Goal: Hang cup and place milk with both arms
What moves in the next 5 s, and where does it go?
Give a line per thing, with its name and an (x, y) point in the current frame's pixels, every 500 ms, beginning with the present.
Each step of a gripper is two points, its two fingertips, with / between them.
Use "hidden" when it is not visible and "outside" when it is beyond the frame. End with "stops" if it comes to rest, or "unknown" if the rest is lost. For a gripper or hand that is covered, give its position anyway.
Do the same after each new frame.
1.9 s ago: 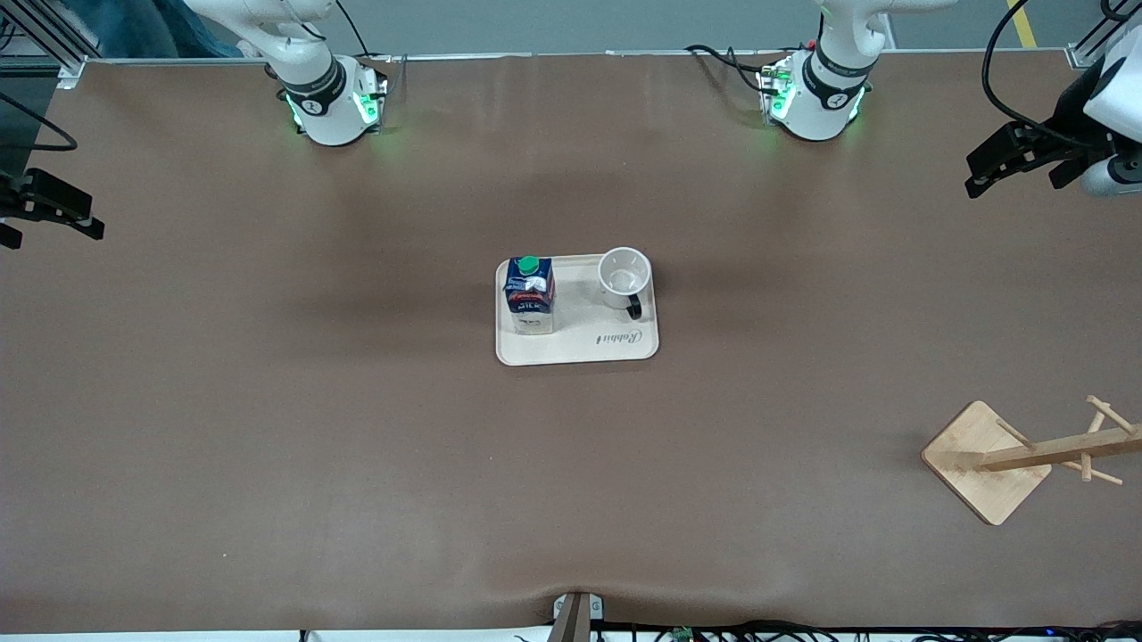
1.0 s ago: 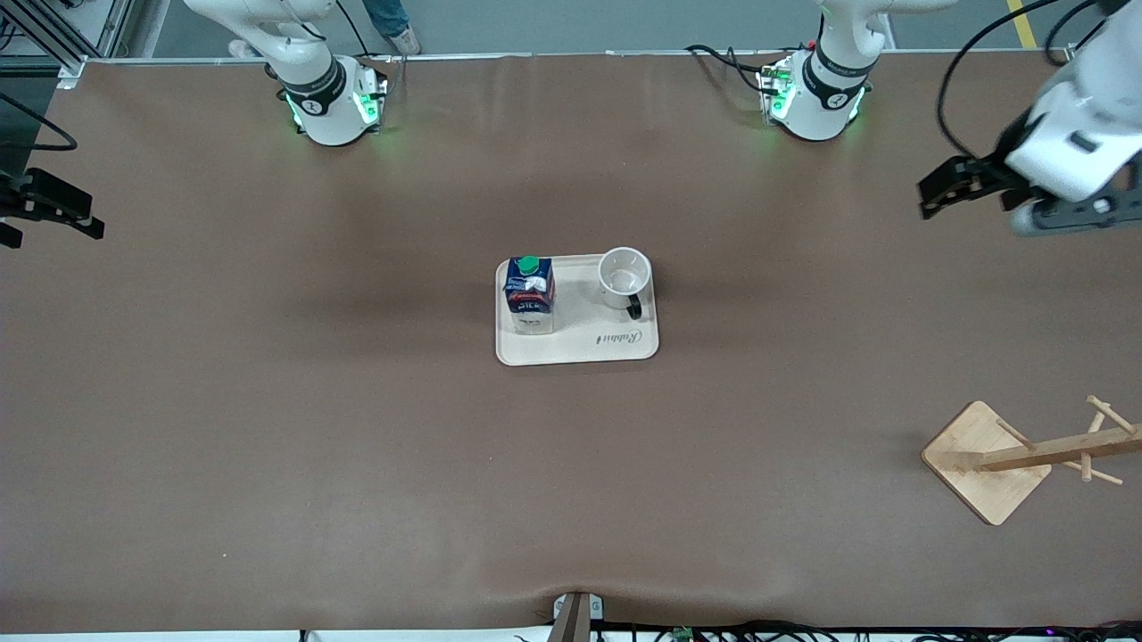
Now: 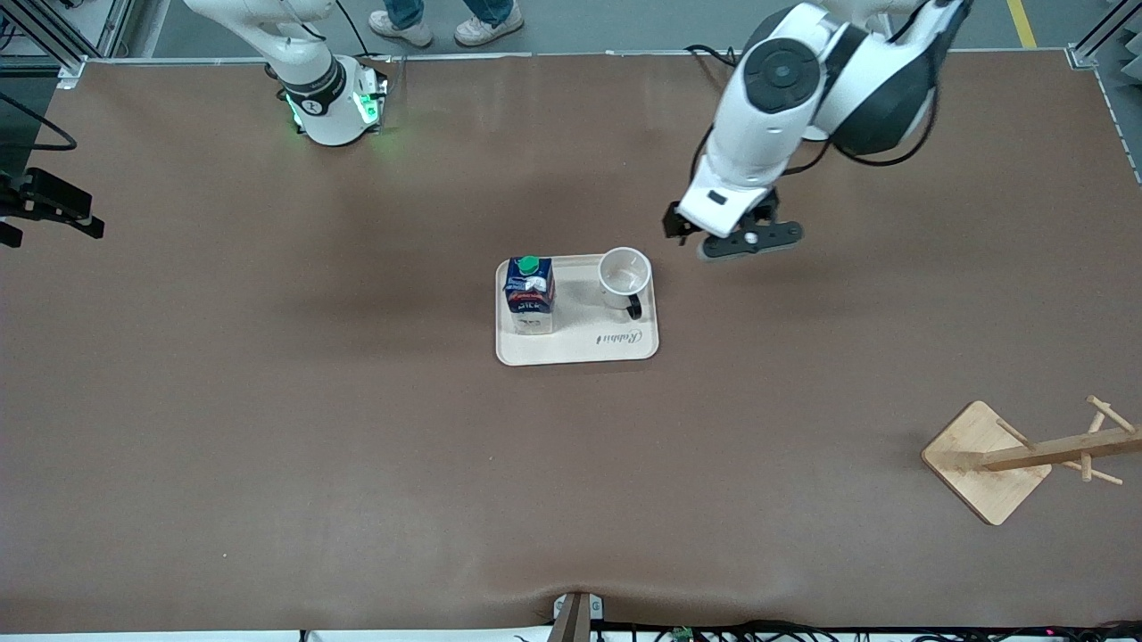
white smiley mug: (625, 280) (625, 280) (625, 280) (625, 280) (619, 284) (631, 296) (693, 307) (786, 319) (880, 331) (972, 330) (1039, 340)
robot's left gripper: (679, 239)/(735, 228) (625, 246)/(673, 233) (620, 267)/(662, 249) (626, 266)/(652, 255) (638, 270)/(641, 268) (647, 279)/(651, 277) (723, 293)/(727, 292) (815, 316)/(819, 315) (913, 322)/(918, 322) (1025, 329)/(1030, 329) (1082, 341)/(1088, 342)

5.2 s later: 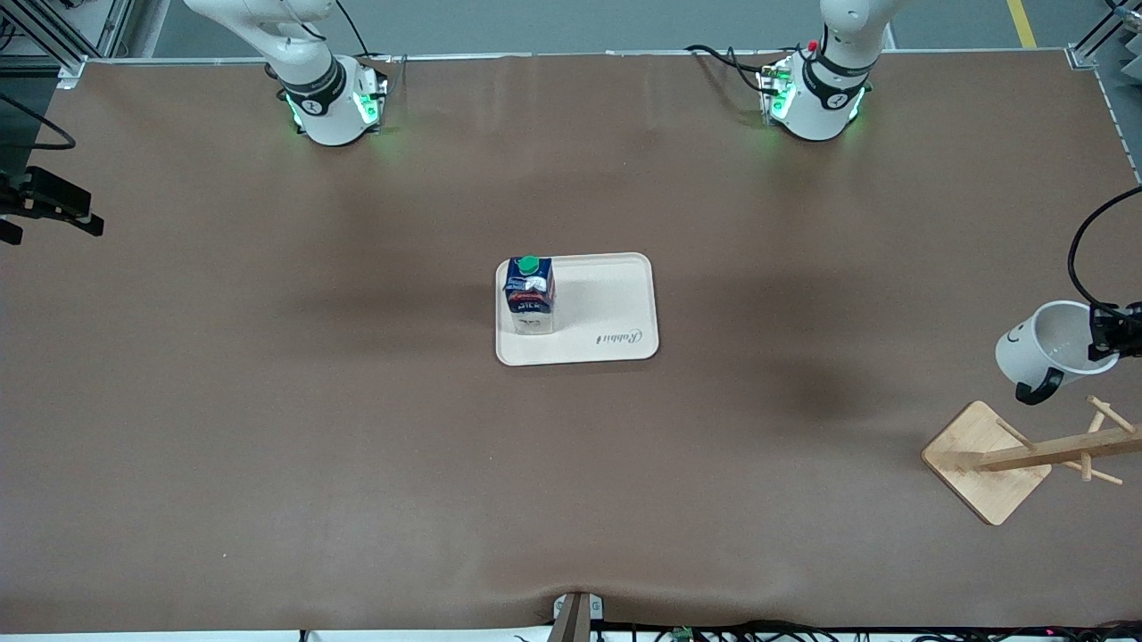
white smiley mug: (1055, 350) (1065, 357) (1081, 373) (1092, 385) (1080, 406) (1069, 428) (1069, 426) (1071, 419) (1072, 411) (1069, 421) (1069, 423)
robot's left gripper: (1095, 353)/(1100, 354) (1103, 359)/(1108, 360) (1121, 375)/(1126, 376) (1131, 386)/(1136, 387) (1119, 395)/outside (1132, 367)/outside outside (1115, 267)/outside (1058, 218)/outside (988, 194)/(1068, 192) (955, 190)/(1033, 187)

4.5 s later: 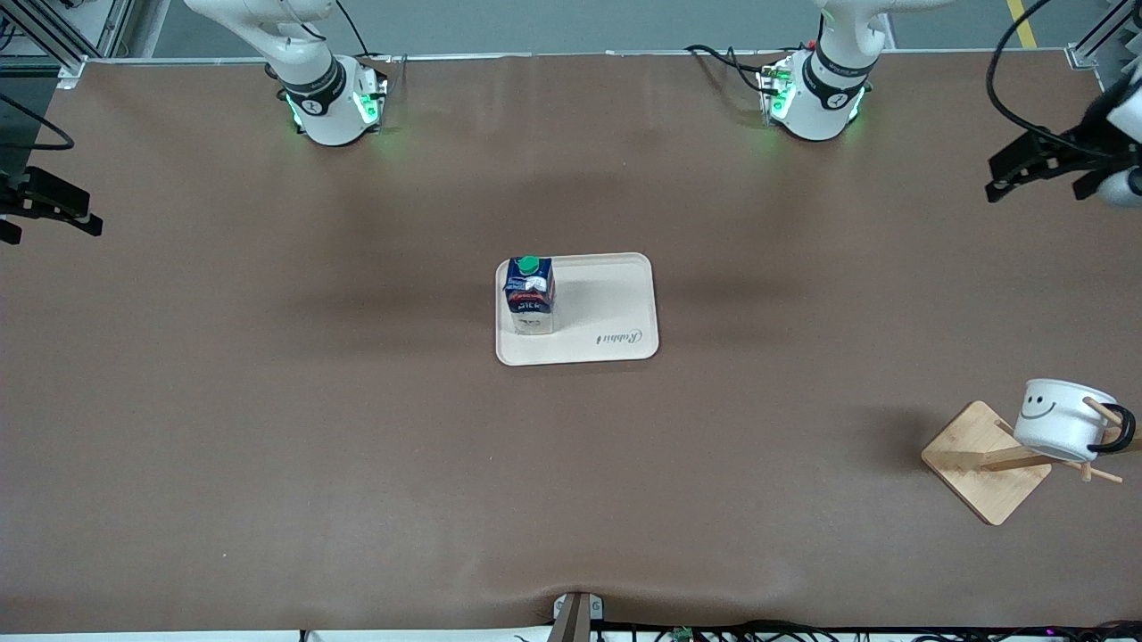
blue milk carton: (530, 294) (530, 294) (530, 294) (530, 294) (530, 294) (530, 294) (530, 294) (531, 294) (523, 294) (468, 288) (361, 274)
robot's left gripper: (994, 196)/(1074, 193) (955, 189)/(1033, 186) (955, 200)/(1033, 196) (958, 215)/(1036, 211) (961, 226)/(1040, 222) (961, 242)/(1039, 237) (963, 242)/(1041, 237) (971, 236)/(1050, 231) (982, 233)/(1060, 226) (989, 224)/(1069, 216) (990, 225)/(1069, 217)
robot's right gripper: (22, 237)/(97, 229) (21, 238)/(96, 230) (62, 264)/(130, 256) (127, 275)/(185, 265) (271, 246)/(333, 248) (444, 242)/(502, 251) (501, 256)/(555, 265) (506, 263)/(558, 271) (510, 271)/(554, 279) (450, 260)/(484, 274) (321, 259)/(354, 269)

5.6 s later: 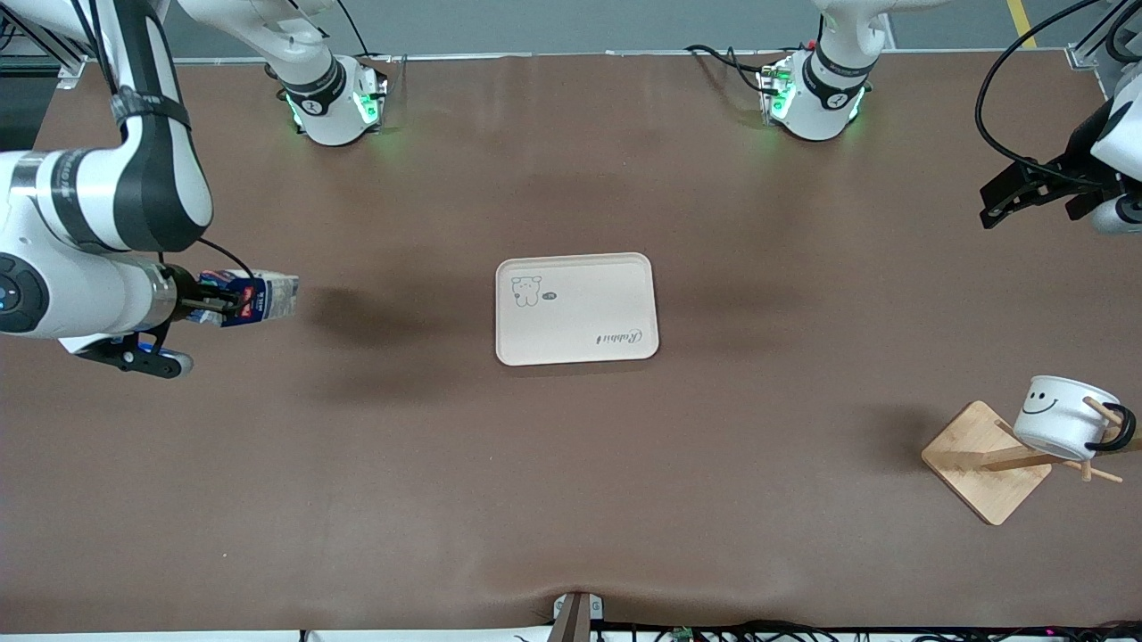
blue milk carton: (245, 298) (232, 328) (234, 318) (239, 308) stops
robot's right gripper: (201, 289)/(234, 297) (188, 321)/(218, 323) (185, 315)/(219, 318) (183, 302)/(234, 307) (184, 302)/(235, 307) (164, 292)/(219, 297) (71, 273)/(140, 272) (22, 258)/(103, 255) (67, 226)/(141, 221) (19, 187)/(100, 177) (15, 196)/(94, 179)

